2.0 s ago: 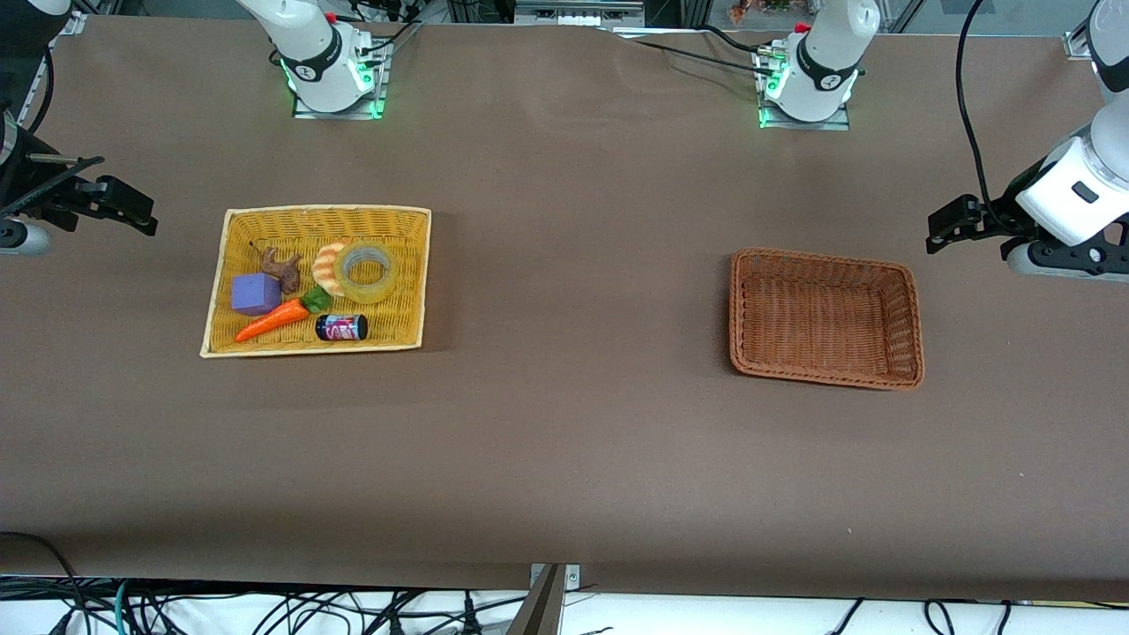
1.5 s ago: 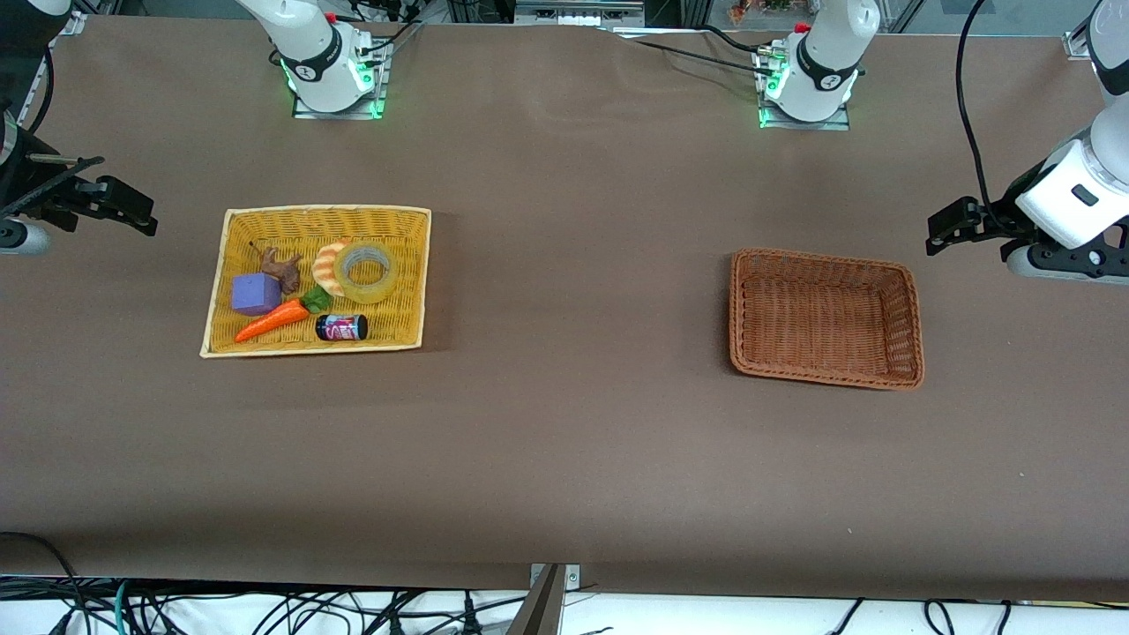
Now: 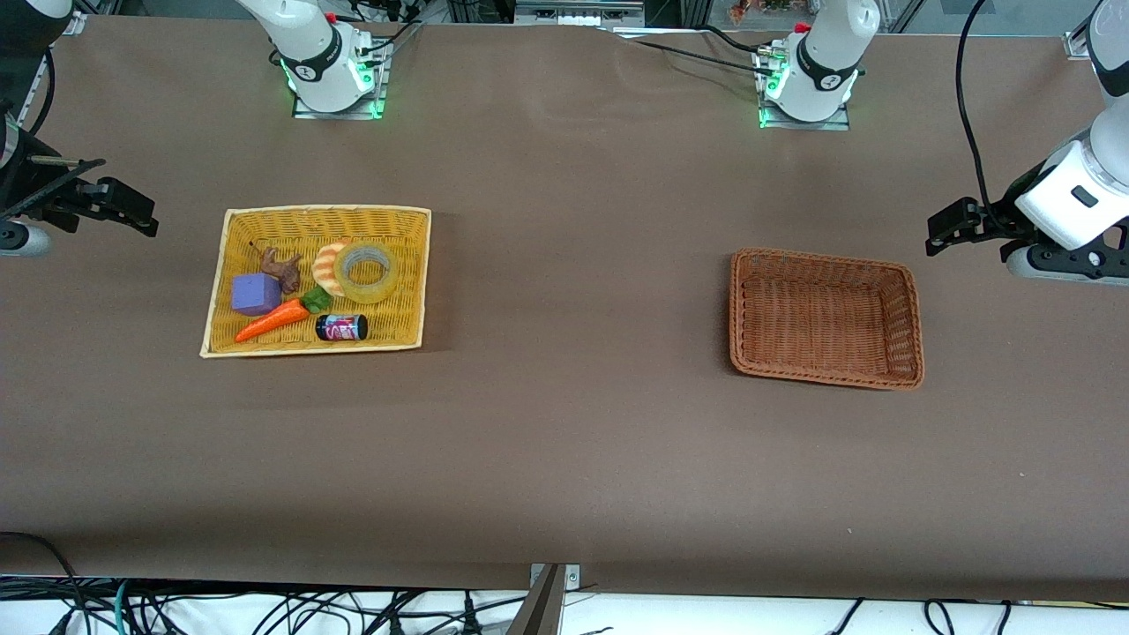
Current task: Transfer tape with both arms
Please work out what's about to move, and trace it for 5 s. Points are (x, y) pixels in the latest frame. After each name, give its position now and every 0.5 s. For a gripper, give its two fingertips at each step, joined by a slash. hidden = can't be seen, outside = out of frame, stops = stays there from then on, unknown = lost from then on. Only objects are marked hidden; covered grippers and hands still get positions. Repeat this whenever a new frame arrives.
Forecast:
robot's right gripper: (79, 226)/(152, 230) (84, 230)/(156, 234) (85, 231)/(157, 235) (85, 231)/(157, 235) (88, 234)/(159, 238) (183, 269)/(243, 272) (272, 276)/(322, 278) (295, 273)/(342, 274) (317, 271)/(363, 273) stops

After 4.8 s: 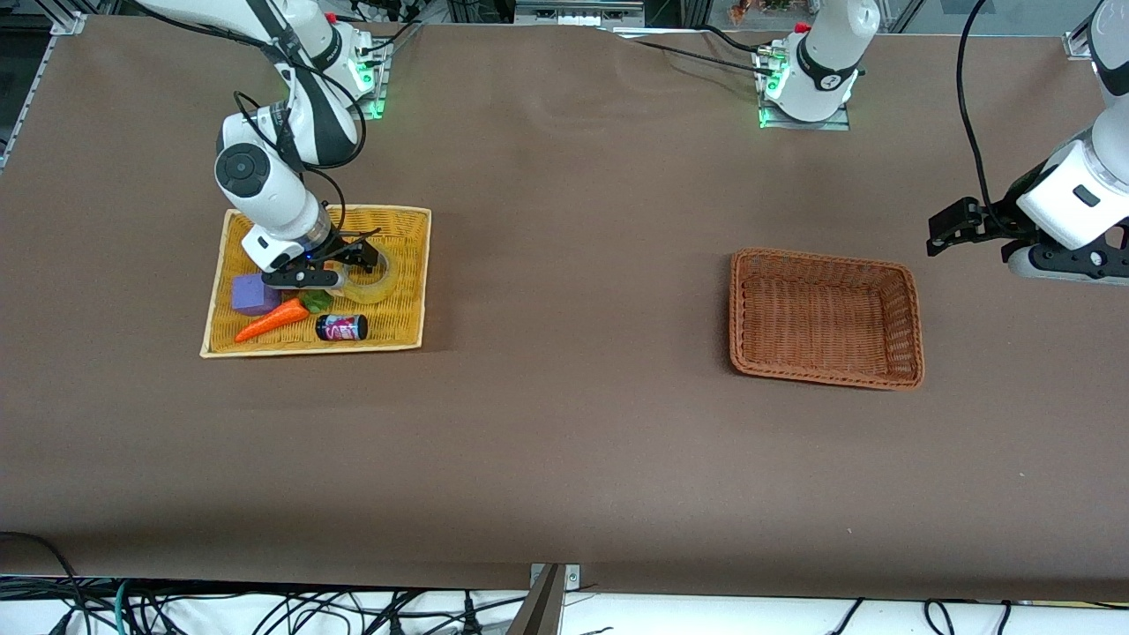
yellow tape roll: (365, 272) (365, 272) (372, 273) (458, 277) (547, 281) (597, 286) (606, 293) stops
robot's left gripper: (932, 248)/(1000, 254) (932, 248)/(1001, 254) (932, 248)/(1001, 254) (932, 248)/(1001, 254) (933, 248)/(1001, 255) (931, 251)/(999, 257) (917, 256)/(983, 263) (872, 245)/(934, 257) (795, 262)/(848, 275) (661, 284)/(705, 303) (610, 288)/(654, 299)
robot's right gripper: (322, 269)/(367, 270) (332, 270)/(366, 271) (341, 275)/(352, 275) (355, 274)/(368, 275) (510, 271)/(522, 273) (570, 277)/(581, 281) (577, 281)/(590, 286) (557, 284)/(599, 296) (412, 336)/(468, 337) (212, 331)/(279, 329) (95, 272)/(171, 265)

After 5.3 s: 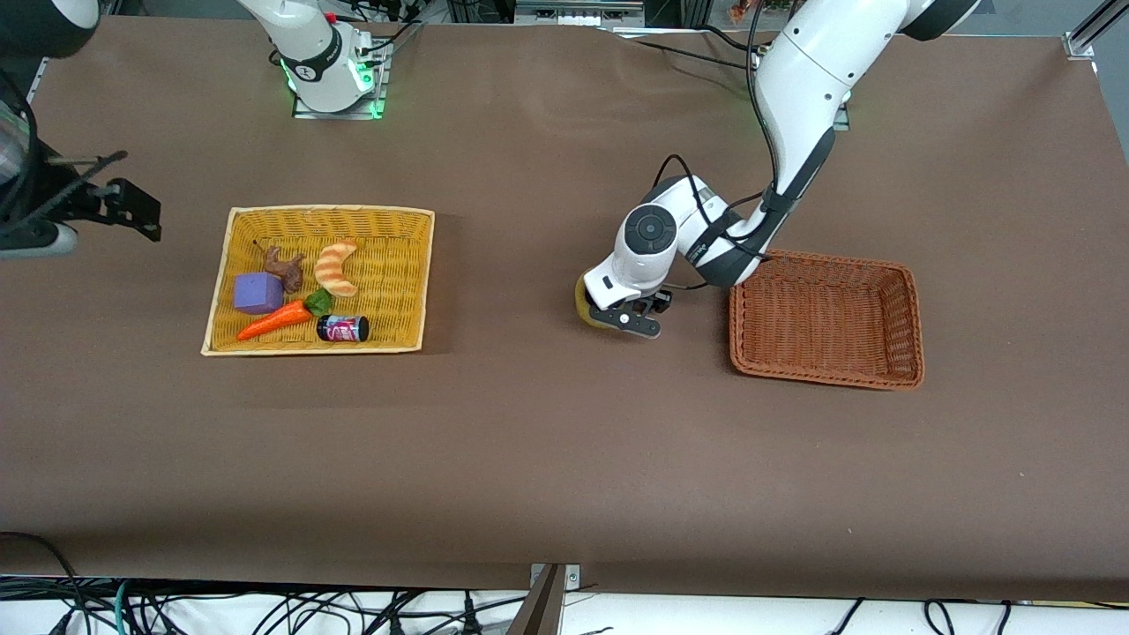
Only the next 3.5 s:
yellow tape roll: (605, 296) (675, 296) (746, 296) (816, 296) (837, 309) (814, 310) stops
robot's left gripper: (613, 299)/(643, 308) (622, 307)/(632, 310) (671, 293)/(682, 295) (839, 301)/(853, 303) (836, 319)/(847, 322) (836, 321)/(869, 330) (898, 299)/(966, 312) (971, 274)/(1044, 277)
robot's right gripper: (79, 241)/(156, 236) (49, 223)/(125, 223) (52, 233)/(127, 233) stops

